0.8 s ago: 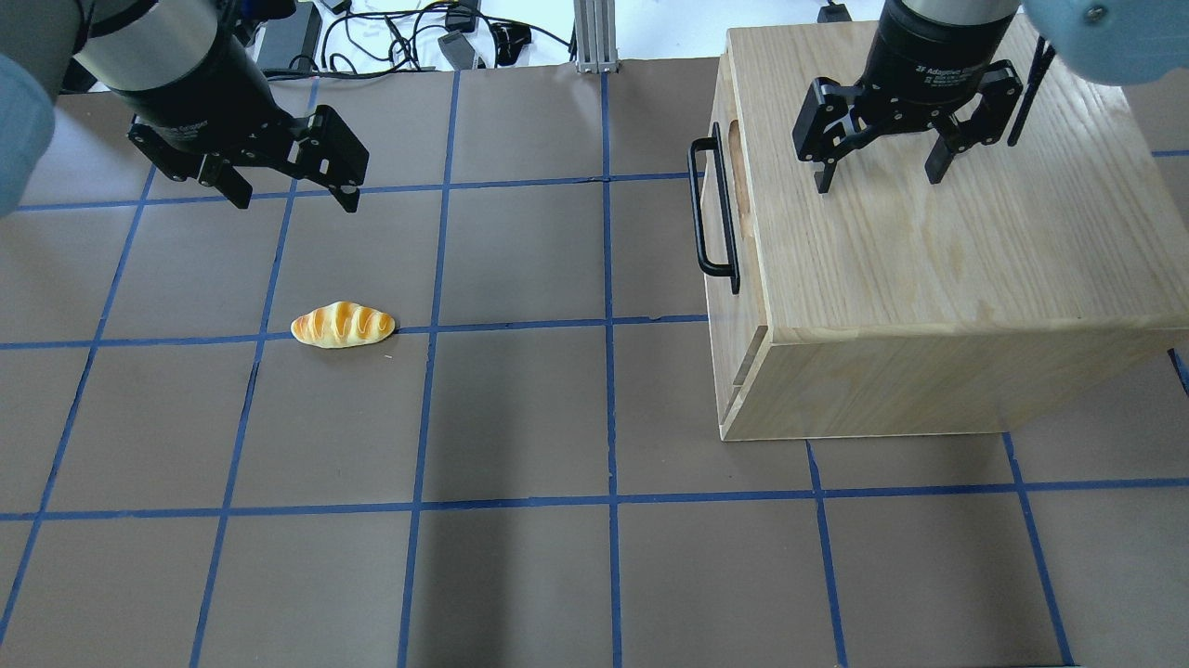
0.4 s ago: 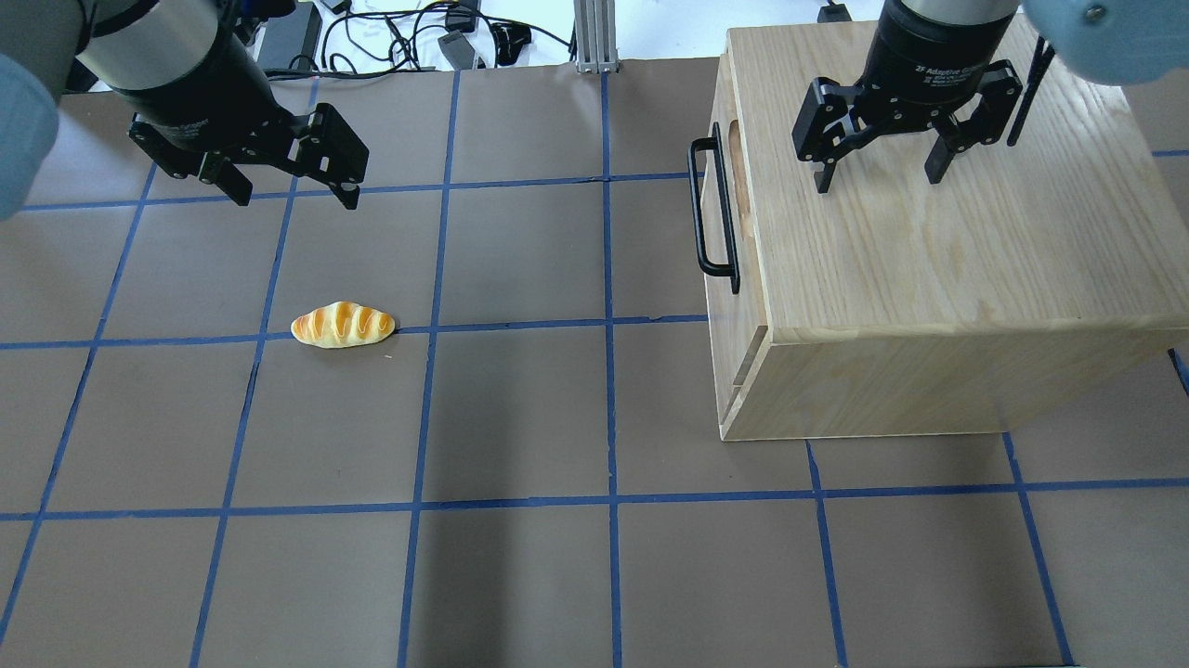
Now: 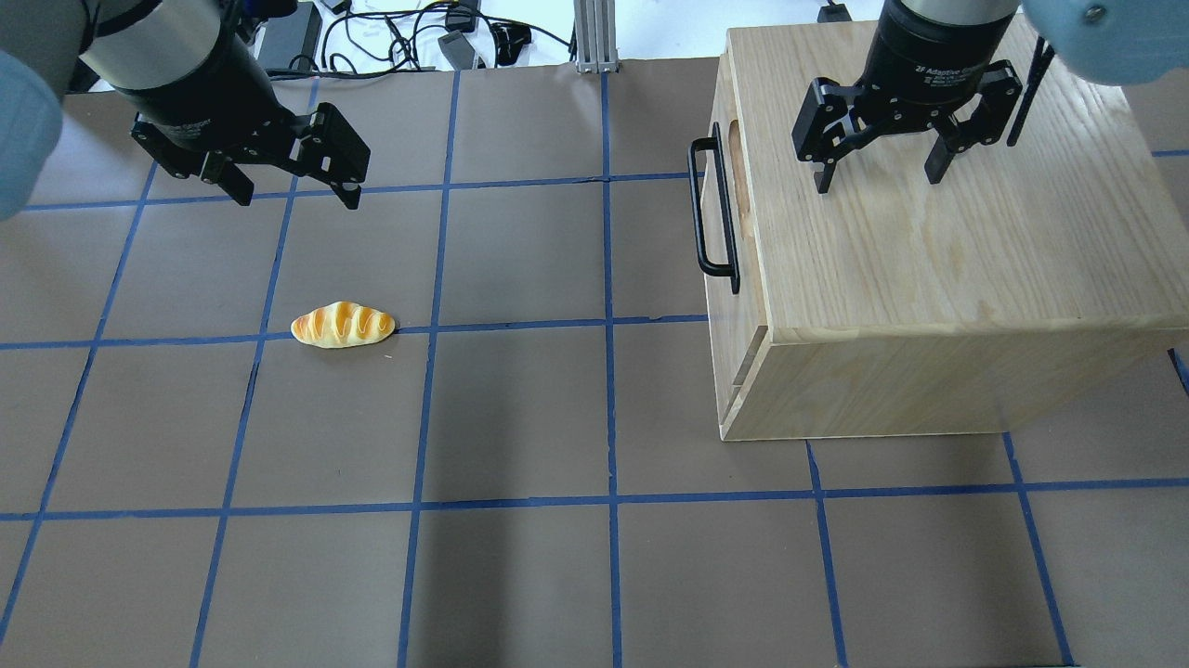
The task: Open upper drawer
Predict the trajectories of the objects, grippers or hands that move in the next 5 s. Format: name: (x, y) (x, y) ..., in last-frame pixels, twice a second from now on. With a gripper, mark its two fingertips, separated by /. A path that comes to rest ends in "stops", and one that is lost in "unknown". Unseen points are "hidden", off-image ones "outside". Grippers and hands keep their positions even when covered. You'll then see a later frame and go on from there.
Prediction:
wooden upper drawer with black handle: (860, 215) (860, 215) (860, 215) (860, 215) (860, 215) (860, 215) (860, 215) (857, 215) (842, 216) (818, 217) (784, 218)
robot's left gripper: (253, 197)/(352, 200) (257, 200)/(355, 203) (289, 205)/(382, 197) (430, 191)/(507, 158) (578, 200)/(652, 165) (631, 216)/(705, 184) (636, 225)/(709, 195) (633, 230)/(705, 202) (611, 222)/(685, 202) (588, 212)/(663, 196) (553, 204)/(627, 189)

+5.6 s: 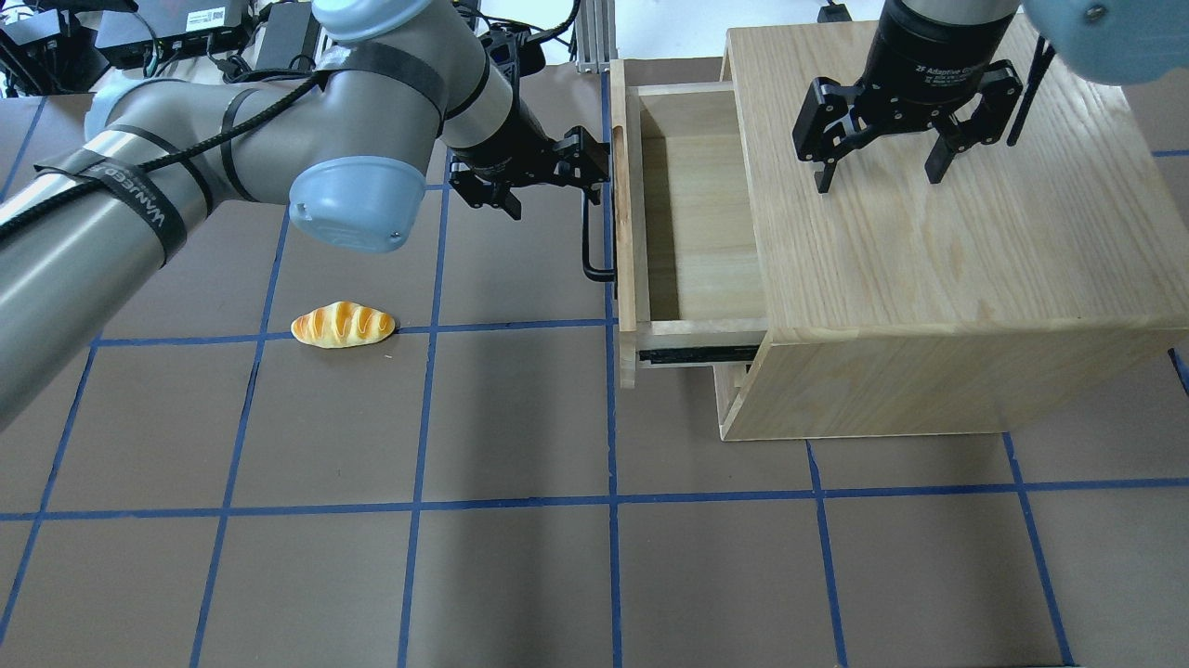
wooden upper drawer with black handle: (745, 219) (713, 220) (682, 221) (650, 223) stops
robot's left gripper: (520, 212)/(593, 198) (474, 212)/(547, 198) (451, 214)/(524, 198) (424, 217)/(495, 201) (404, 211)/(477, 195) (305, 191)/(389, 176) (207, 191)/(310, 190) (236, 176)/(338, 181) (232, 177)/(332, 177) stops

